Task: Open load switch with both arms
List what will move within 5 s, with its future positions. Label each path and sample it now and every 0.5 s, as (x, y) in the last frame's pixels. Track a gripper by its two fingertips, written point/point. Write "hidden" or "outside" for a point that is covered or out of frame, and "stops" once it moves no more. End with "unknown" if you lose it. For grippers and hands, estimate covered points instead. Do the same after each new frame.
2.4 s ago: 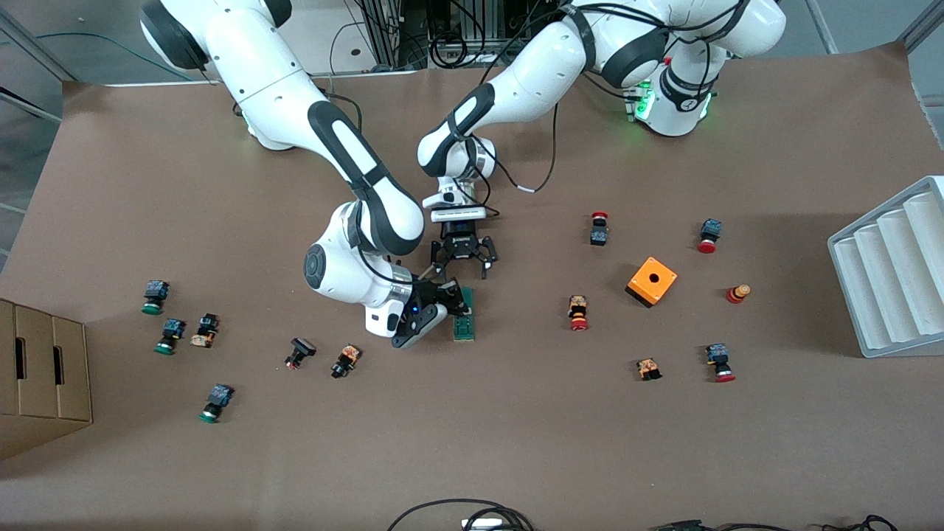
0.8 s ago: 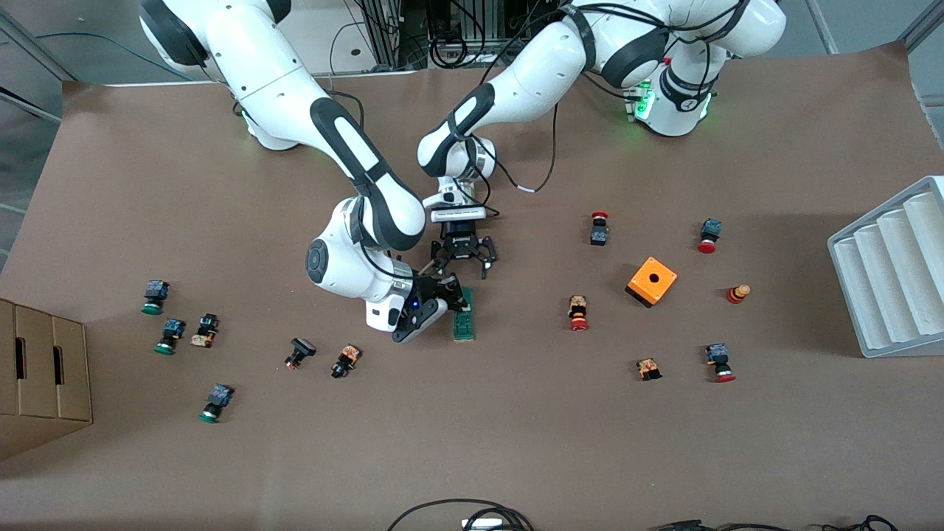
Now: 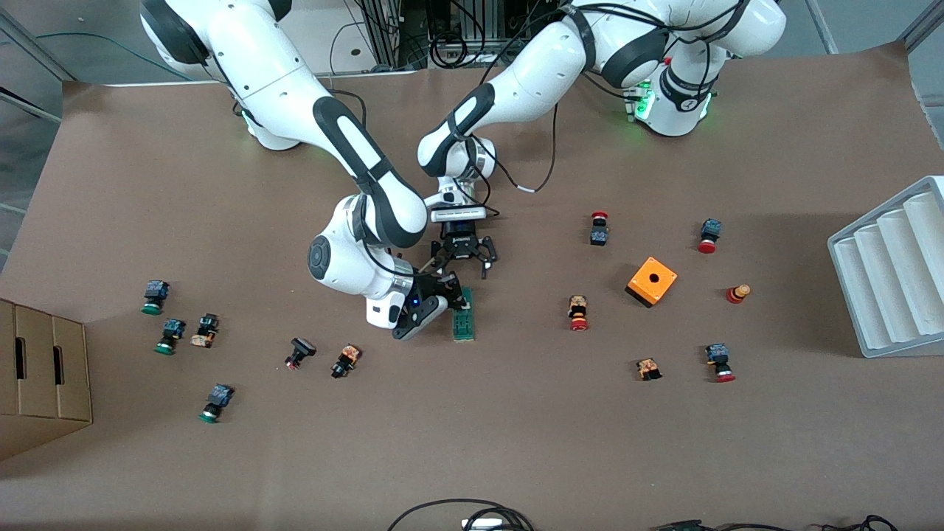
robot's right gripper: (458, 307)/(462, 304) (458, 305)/(462, 302) (458, 305)/(462, 301) (456, 304)/(461, 301) (456, 304)/(460, 300) (456, 304)/(460, 300) (456, 303)/(460, 299) (456, 303)/(460, 299) (459, 300)/(472, 290) (455, 300)/(484, 276) (452, 300)/(481, 274)

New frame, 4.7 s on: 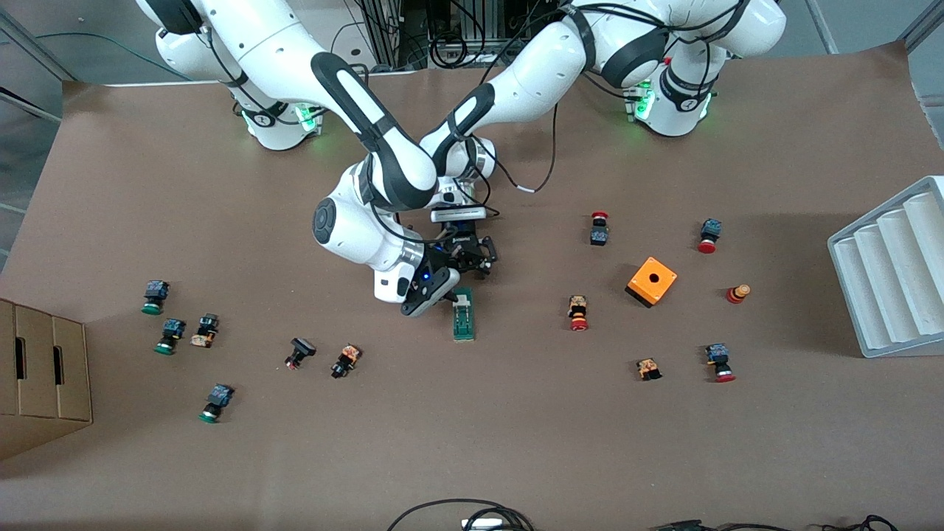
robot's left gripper: (446, 286)/(482, 283) (446, 286)/(483, 283) (446, 286)/(483, 283) (446, 286)/(483, 283) (452, 288)/(488, 281) (442, 280)/(479, 271) (439, 276)/(477, 266) (444, 276)/(481, 265) (445, 264)/(482, 256) (457, 262)/(494, 258) (476, 261)/(517, 262)
robot's right gripper: (456, 299)/(485, 274) (448, 302)/(477, 275) (431, 310)/(462, 283) (401, 324)/(434, 296) (382, 330)/(415, 303) (375, 330)/(408, 303) (366, 332)/(399, 305) (356, 327)/(390, 299) (309, 324)/(344, 295) (227, 318)/(266, 288) (179, 322)/(227, 294)

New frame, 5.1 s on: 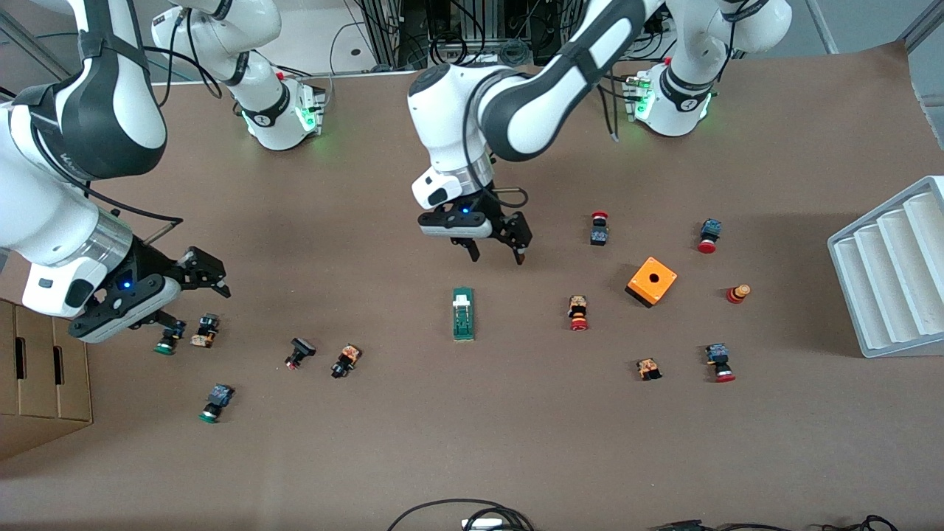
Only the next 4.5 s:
robot's left gripper: (479, 260)/(521, 263) (532, 259)/(583, 266) (621, 257)/(682, 264) (705, 265)/(767, 266) (783, 238)/(847, 244) (800, 228)/(863, 231) (799, 230)/(860, 228) (799, 232)/(859, 229) (799, 232)/(861, 230) (790, 232)/(852, 231)
robot's right gripper: (177, 322)/(225, 294) (152, 308)/(204, 279) (133, 292)/(188, 263) (143, 287)/(197, 257) (123, 292)/(180, 263) (100, 282)/(158, 257) (95, 265)/(152, 256) stops

